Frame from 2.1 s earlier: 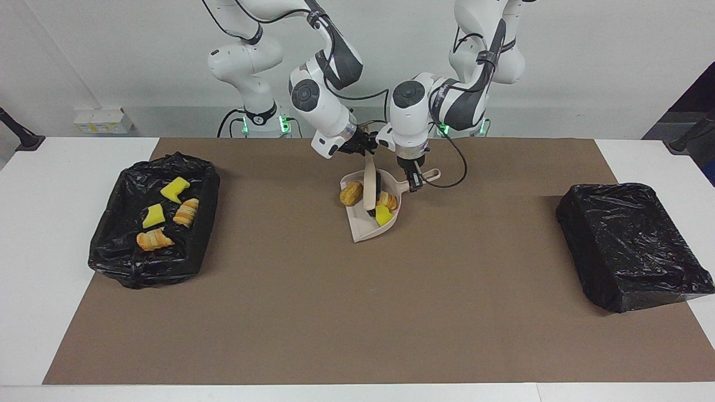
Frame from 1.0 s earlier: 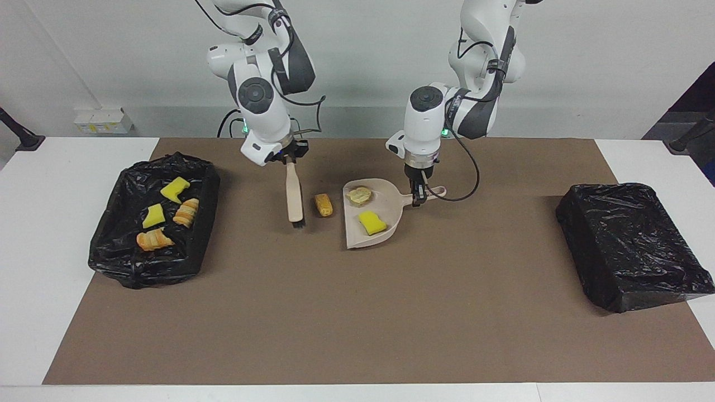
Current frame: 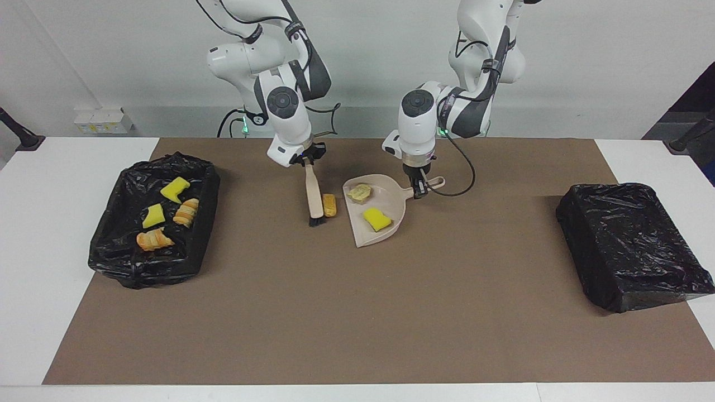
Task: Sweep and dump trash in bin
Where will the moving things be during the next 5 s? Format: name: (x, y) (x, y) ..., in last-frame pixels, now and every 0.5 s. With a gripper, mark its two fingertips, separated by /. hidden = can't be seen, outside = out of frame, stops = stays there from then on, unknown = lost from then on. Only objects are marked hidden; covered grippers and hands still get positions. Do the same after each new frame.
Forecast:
beige hand brush: (314, 192) (359, 184) (349, 183) (318, 180) (307, 183) (351, 172) (385, 163) (386, 160) stops
beige dustpan: (378, 208) (379, 207) (384, 207) (386, 208) (409, 207) (510, 199) (601, 195) (646, 206) (667, 212) (677, 215) (674, 222)
golden bread roll: (330, 204) (375, 203) (377, 200) (379, 201) (402, 199) (503, 191) (592, 188) (632, 199) (646, 206) (630, 216) (607, 229)
pale pastry piece: (361, 192) (385, 192) (392, 200) (393, 201) (418, 201) (517, 193) (606, 189) (651, 197) (668, 203) (655, 215) (636, 232)
yellow sponge piece: (377, 219) (382, 224) (383, 223) (386, 225) (410, 224) (519, 217) (615, 214) (659, 225) (677, 232) (663, 246) (643, 266)
robot's left gripper: (414, 190)/(417, 198) (416, 190)/(419, 198) (422, 195)/(424, 203) (423, 198)/(425, 206) (470, 192)/(473, 201) (563, 180)/(570, 189) (647, 173)/(656, 182) (711, 180)/outside outside outside outside
robot's right gripper: (314, 165)/(321, 163) (352, 157)/(359, 154) (339, 157)/(346, 154) (304, 153)/(312, 151) (308, 154)/(316, 153) (354, 145)/(362, 145) (378, 141)/(385, 140) (378, 140)/(386, 140) (381, 140)/(388, 139) (377, 139)/(391, 139) (360, 139)/(388, 140)

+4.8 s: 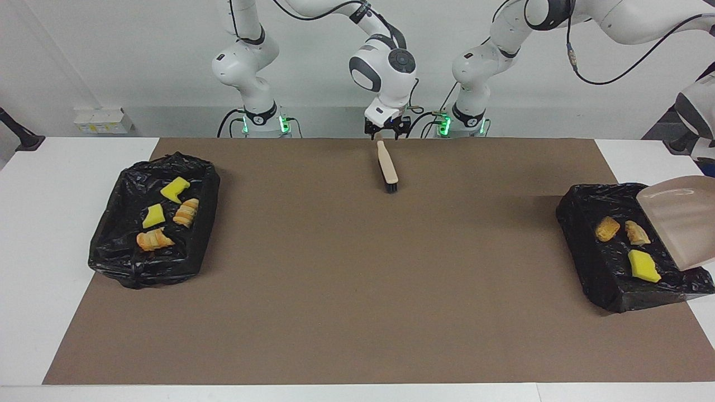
beige dustpan: (690, 219) (648, 226) (590, 239) (490, 262) (422, 257) (391, 242) stops
robot's left gripper: outside outside (631, 209)/(640, 218) (521, 221)/(532, 227) (429, 215)/(440, 217) (386, 203)/(397, 203) (384, 202)/(394, 202) (377, 200)/(406, 201) (388, 199)/(419, 200) (404, 194)/(435, 196) (451, 182)/(486, 187)
robot's right gripper: (370, 138)/(396, 139) (338, 147)/(367, 147) (286, 180)/(319, 179) (218, 189)/(255, 186) (159, 179)/(198, 179) (132, 154)/(173, 156) (133, 147)/(174, 149) (162, 158)/(202, 159) (161, 159)/(201, 159) (152, 158)/(192, 160) (156, 157)/(195, 159)

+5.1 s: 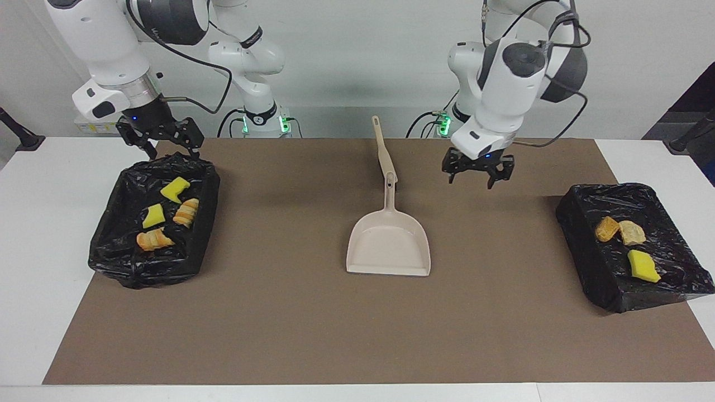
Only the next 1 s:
robot's left gripper: (466, 176)/(503, 181) (518, 154)/(558, 158) (529, 150)/(571, 155)

